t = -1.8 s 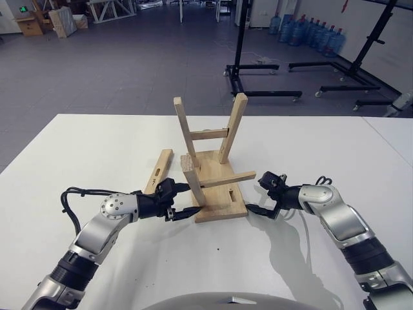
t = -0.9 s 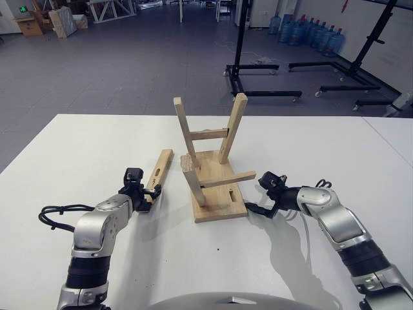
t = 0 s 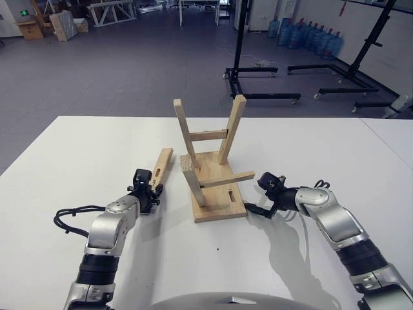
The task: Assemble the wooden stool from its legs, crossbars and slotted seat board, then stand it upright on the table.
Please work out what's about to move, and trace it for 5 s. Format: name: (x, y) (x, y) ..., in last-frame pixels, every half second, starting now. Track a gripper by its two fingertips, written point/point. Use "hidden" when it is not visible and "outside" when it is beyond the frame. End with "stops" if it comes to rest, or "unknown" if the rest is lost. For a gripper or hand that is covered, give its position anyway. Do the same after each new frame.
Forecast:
wooden stool leg: (157, 178) (114, 147) (176, 50) (201, 61) (226, 72) (230, 89) (233, 105) (244, 118) (269, 147) (276, 158) (270, 162)
left gripper: (146, 184)/(161, 185) (103, 157)/(119, 158) (165, 61)/(183, 65) (184, 79)/(201, 85) (202, 97)/(219, 106) (196, 97)/(211, 106) (189, 97)/(202, 106) (165, 104)/(177, 108) (159, 118)/(172, 122) (163, 119)/(174, 123) (166, 113)/(176, 115)
right gripper: (258, 181)/(244, 205) (279, 169)/(259, 188) (252, 35)/(247, 52) (235, 36)/(242, 30) (217, 36)/(237, 8) (225, 56)/(234, 40) (232, 76)/(230, 72) (247, 91)/(243, 90) (267, 123)/(264, 127) (274, 135)/(271, 141) (265, 138)/(263, 147)

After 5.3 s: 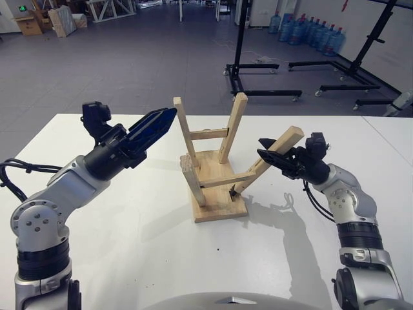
wooden stool leg: (265, 163) (264, 165) (260, 167) (257, 170) (256, 170) (255, 169) (254, 167) (251, 170) (250, 173) (251, 176) (252, 179)
left gripper: (168, 108)/(177, 108) (170, 108)/(179, 110) (169, 108)/(178, 108) (169, 107)/(178, 107) (170, 107)/(179, 107) (171, 107)/(180, 107) (172, 107)/(182, 108) (174, 108)/(183, 109) (175, 109)/(185, 110) (176, 111)/(186, 112) (176, 112)/(187, 113)
right gripper: (259, 139)/(257, 150) (256, 142)/(256, 153) (253, 145)/(253, 157) (249, 148)/(250, 160) (247, 148)/(248, 160) (246, 147)/(247, 159) (244, 146)/(245, 158) (238, 151)/(240, 164) (236, 154)/(238, 169) (238, 157)/(239, 171) (240, 159)/(240, 173)

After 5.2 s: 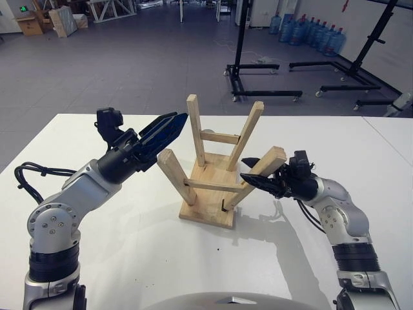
wooden stool leg: (252, 180) (249, 185) (246, 190) (242, 191) (236, 185) (222, 174) (209, 166) (211, 168) (217, 172) (223, 176) (225, 177)
wooden stool assembly: (210, 167) (208, 168) (207, 169) (205, 169) (202, 166) (196, 158) (196, 151) (197, 152) (196, 156) (195, 159) (195, 160)
left gripper: (177, 112)/(188, 114) (178, 114)/(188, 115) (178, 115)/(189, 116) (179, 116)/(191, 117) (173, 104)/(193, 111) (153, 66)/(190, 95) (173, 83)/(197, 121) (171, 115)/(195, 142) (148, 115)/(175, 135) (124, 115)/(155, 129) (119, 122)/(150, 135)
right gripper: (241, 160)/(240, 174) (238, 165)/(236, 181) (235, 170)/(232, 188) (231, 172)/(227, 189) (224, 166)/(219, 182) (213, 154)/(205, 168) (201, 148)/(191, 159) (203, 150)/(194, 162) (207, 155)/(200, 169) (211, 159)/(206, 175) (211, 162)/(206, 178)

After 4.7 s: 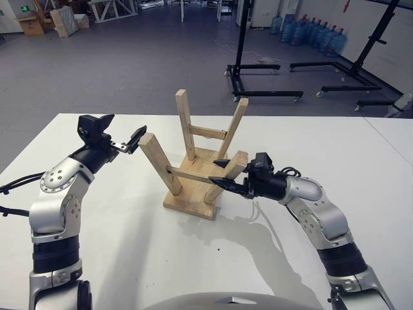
wooden stool leg: (226, 178) (225, 176) (224, 173) (221, 175) (219, 178) (213, 181) (200, 181) (190, 174) (187, 170) stops
wooden stool assembly: (195, 161) (196, 160) (197, 159) (196, 159) (196, 160) (200, 160) (211, 162) (217, 161) stops
left gripper: (114, 114)/(146, 126) (123, 128)/(153, 140) (131, 141)/(159, 155) (119, 137)/(149, 150) (109, 127)/(139, 145) (146, 123)/(170, 144) (168, 111)/(190, 128) (172, 106)/(190, 124) (176, 114)/(193, 137) (184, 136)/(201, 165) (185, 147)/(199, 170)
right gripper: (213, 161)/(208, 178) (210, 162)/(204, 178) (207, 162)/(200, 179) (214, 167)/(206, 191) (230, 166)/(225, 197) (212, 160)/(213, 197) (206, 108)/(197, 154) (276, 61)/(269, 91) (297, 82)/(297, 101) (267, 123)/(268, 145) (254, 142)/(256, 159)

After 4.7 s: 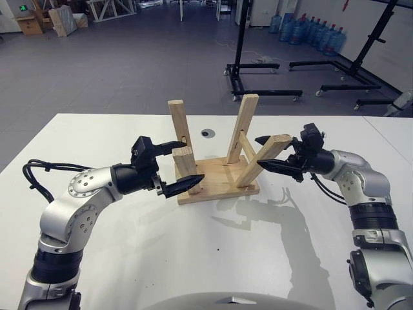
wooden stool leg: (188, 170) (185, 169) (181, 169) (176, 170) (174, 170) (175, 170) (175, 170) (175, 170) (174, 166) (174, 155) (174, 144)
wooden stool assembly: (219, 161) (219, 164) (218, 171) (213, 186) (212, 192) (212, 192) (212, 192) (212, 192) (211, 189) (209, 175) (207, 156)
left gripper: (187, 144)/(205, 176) (184, 149)/(196, 166) (181, 150)/(189, 157) (178, 147)/(186, 146) (173, 157)/(182, 161) (165, 177)/(176, 192) (157, 196)/(170, 224) (159, 208)/(173, 237) (165, 208)/(178, 228) (165, 187)/(173, 196) (163, 153)/(168, 151)
right gripper: (255, 139)/(257, 162) (254, 144)/(255, 157) (249, 146)/(248, 151) (238, 144)/(234, 142) (241, 155)/(235, 159) (253, 175)/(248, 192) (264, 195)/(261, 224) (264, 205)/(256, 232) (258, 204)/(246, 222) (255, 187)/(245, 197) (249, 154)/(241, 152)

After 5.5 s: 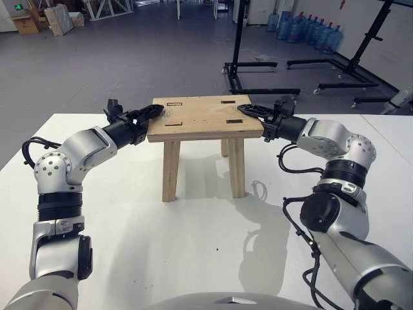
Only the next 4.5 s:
left gripper: (161, 119)/(164, 107) (160, 125)/(166, 100) (161, 130)/(168, 100) (164, 134)/(171, 105) (156, 129)/(161, 102) (106, 149)/(141, 141) (95, 157)/(137, 147) (97, 159)/(139, 147) stops
right gripper: (244, 120)/(237, 107) (248, 129)/(240, 101) (249, 130)/(241, 97) (250, 130)/(242, 96) (259, 129)/(254, 98) (299, 143)/(268, 138) (311, 155)/(273, 147) (310, 158)/(271, 148) stops

